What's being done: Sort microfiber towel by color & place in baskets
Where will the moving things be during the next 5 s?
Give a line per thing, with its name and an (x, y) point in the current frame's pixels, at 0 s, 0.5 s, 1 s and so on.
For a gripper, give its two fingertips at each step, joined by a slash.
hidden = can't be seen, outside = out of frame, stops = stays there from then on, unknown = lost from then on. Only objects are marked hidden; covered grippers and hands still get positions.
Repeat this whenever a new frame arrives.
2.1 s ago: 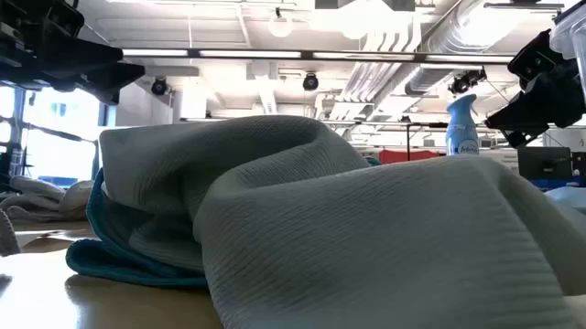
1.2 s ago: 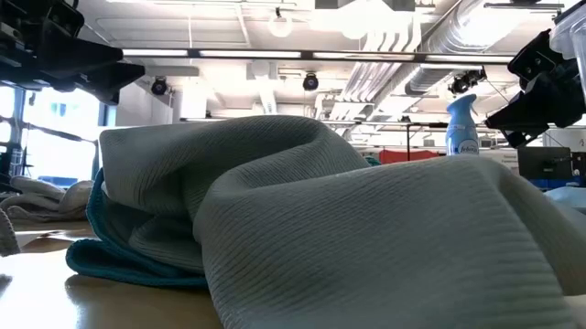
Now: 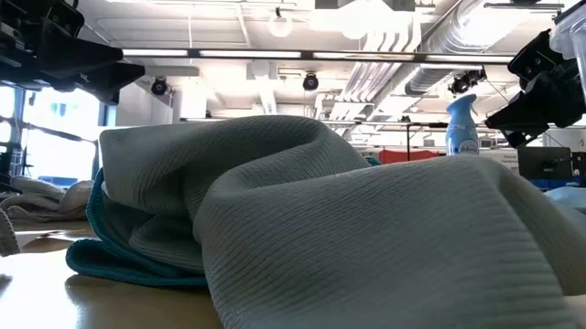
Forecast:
robot's left gripper: (144, 72)/(125, 59) (144, 72)/(125, 59) (144, 72)/(125, 59) (145, 72)/(126, 58) (159, 80)/(152, 69) (189, 74)/(189, 68) (236, 92)/(236, 88) (252, 73)/(246, 67) (273, 77)/(263, 61) (263, 203)/(250, 201) (245, 278)/(235, 291)

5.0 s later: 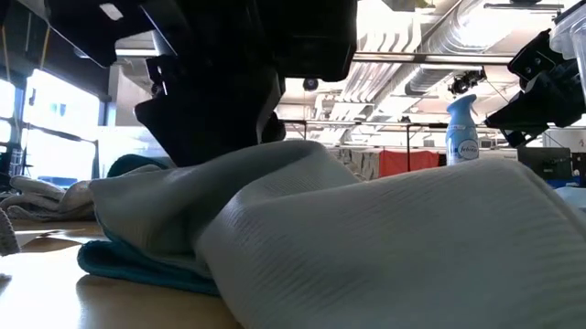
pale green and teal towel: (342, 236) (289, 234) (377, 83) hidden hidden hidden hidden hidden hidden hidden hidden
robot's left gripper: (245, 276)/(237, 287) (233, 217)/(233, 217) outside outside outside outside outside outside outside outside outside

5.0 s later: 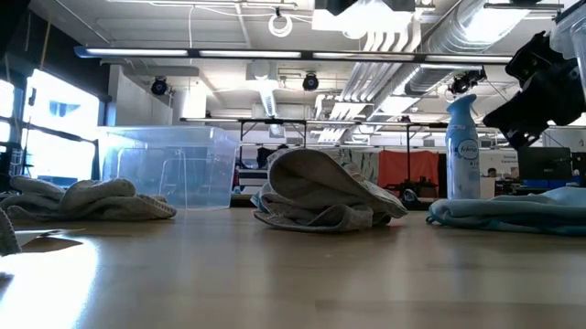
light blue towel: (524, 212) (524, 212) (524, 212) (524, 212) (524, 212) (523, 212) (522, 212) (504, 202) (490, 140) (483, 35) hidden
robot's left gripper: outside outside outside (154, 17)/(154, 17) (148, 42)/(148, 42) stops
robot's right gripper: (485, 122)/(485, 122) (449, 69)/(449, 69) (412, 66)/(412, 66) (448, 121)/(449, 121) (474, 146)/(480, 147) (522, 188)/(526, 184) (542, 235)/(544, 232) (493, 201)/(493, 201) (484, 108)/(484, 108) outside outside

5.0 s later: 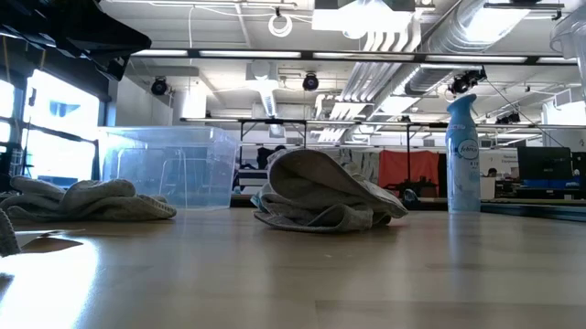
grey towel: (84, 202) (84, 202) (84, 202) (84, 202) (84, 202) (84, 202) (84, 202) (84, 202) (103, 196) (138, 180) (203, 112)
robot's left gripper: (150, 44)/(150, 44) (150, 44)/(150, 44) (150, 44)/(150, 44) (154, 49)/(150, 41) (166, 47)/(163, 35) (164, 68)/(172, 60) (109, 135)/(123, 135) (118, 174)/(131, 176) (104, 218)/(118, 220) (148, 164)/(148, 164) (211, 42)/(211, 42)
robot's right gripper: outside outside outside outside outside (508, 33)/(508, 34) (499, 78)/(499, 79) (504, 67)/(504, 68) (501, 62)/(501, 64) (496, 62)/(496, 63) (484, 61)/(484, 61)

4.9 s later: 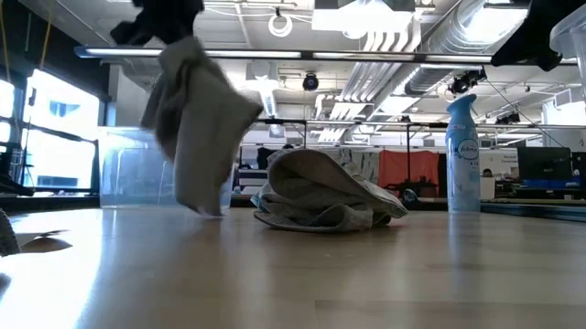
grey towel: (198, 121) (223, 76) (185, 84) (183, 123) (168, 167) (165, 187) stops
robot's left gripper: (198, 61)/(199, 61) (211, 34)/(211, 34) (181, 42)/(181, 42) (181, 86)/(181, 86) (166, 123)/(169, 124) (165, 109)/(173, 110) (206, 71)/(208, 70) (191, 81)/(191, 81) (188, 74)/(188, 73) stops
robot's right gripper: (492, 63)/(492, 63) (424, 63)/(424, 63) (394, 80)/(394, 80) (389, 80)/(389, 80) (390, 79)/(390, 79) (389, 80)/(389, 80) (351, 89)/(351, 89) (321, 117)/(321, 117) (315, 163)/(320, 163) (323, 195)/(339, 193) (323, 182)/(324, 182)

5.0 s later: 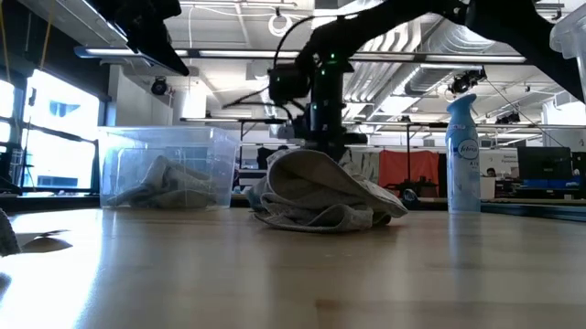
light blue and teal towel: (302, 194) (298, 163) (295, 131) (287, 138) (278, 170) (268, 202) stops
robot's right gripper: (323, 182)/(324, 182) (310, 75)/(310, 75) (307, 59)/(308, 59) (300, 84)/(306, 87) (308, 138)/(316, 139) (299, 175)/(306, 175) (314, 174)/(314, 174) (329, 168)/(334, 166) (329, 143)/(342, 137) (351, 137)/(370, 141) (332, 156)/(353, 167)

